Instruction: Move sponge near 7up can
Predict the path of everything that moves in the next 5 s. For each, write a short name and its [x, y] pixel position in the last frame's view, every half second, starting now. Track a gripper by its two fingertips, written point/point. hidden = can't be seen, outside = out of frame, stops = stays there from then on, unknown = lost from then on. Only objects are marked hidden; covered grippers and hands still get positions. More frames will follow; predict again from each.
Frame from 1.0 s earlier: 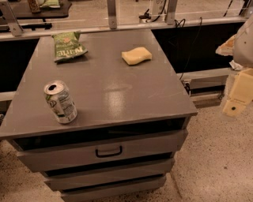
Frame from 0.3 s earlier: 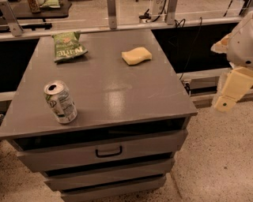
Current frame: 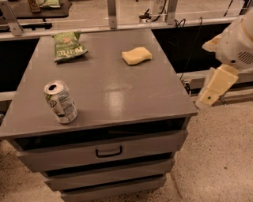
yellow sponge: [137, 56] [137, 56] [137, 56] [137, 56] [137, 56] [135, 55] [133, 55] [128, 57] [119, 65] [108, 77] [99, 86]
robot gripper: [200, 105]/[203, 47] [174, 89]/[184, 43] [153, 75]/[169, 41] [145, 70]/[161, 43] [138, 65]/[154, 45] [140, 60]/[148, 48] [141, 56]/[143, 51] [138, 57]/[140, 53] [133, 64]/[134, 59] [123, 73]/[125, 69] [115, 82]/[116, 77]

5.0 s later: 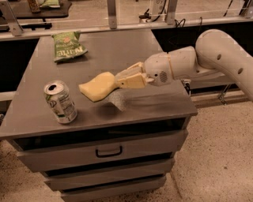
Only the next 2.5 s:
yellow sponge: [99, 86] [95, 90] [91, 94] [94, 99] [96, 101] [96, 101]
robot gripper: [115, 82]/[116, 77] [110, 85]/[112, 80] [106, 89]/[108, 83] [106, 101]/[111, 76] [120, 103]/[126, 69] [134, 101]/[139, 64]

